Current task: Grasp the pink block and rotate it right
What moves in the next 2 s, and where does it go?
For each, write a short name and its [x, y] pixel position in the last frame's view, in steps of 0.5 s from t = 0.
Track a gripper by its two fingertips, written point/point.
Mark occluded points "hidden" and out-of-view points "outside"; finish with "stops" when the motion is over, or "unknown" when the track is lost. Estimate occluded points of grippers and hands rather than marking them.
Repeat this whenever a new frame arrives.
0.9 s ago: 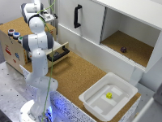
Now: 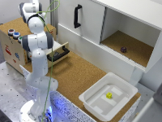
gripper: [40, 27]/[36, 26] [42, 27]/[40, 26] [42, 27]/[40, 26] [44, 27]/[37, 24] [42, 25]/[33, 24]

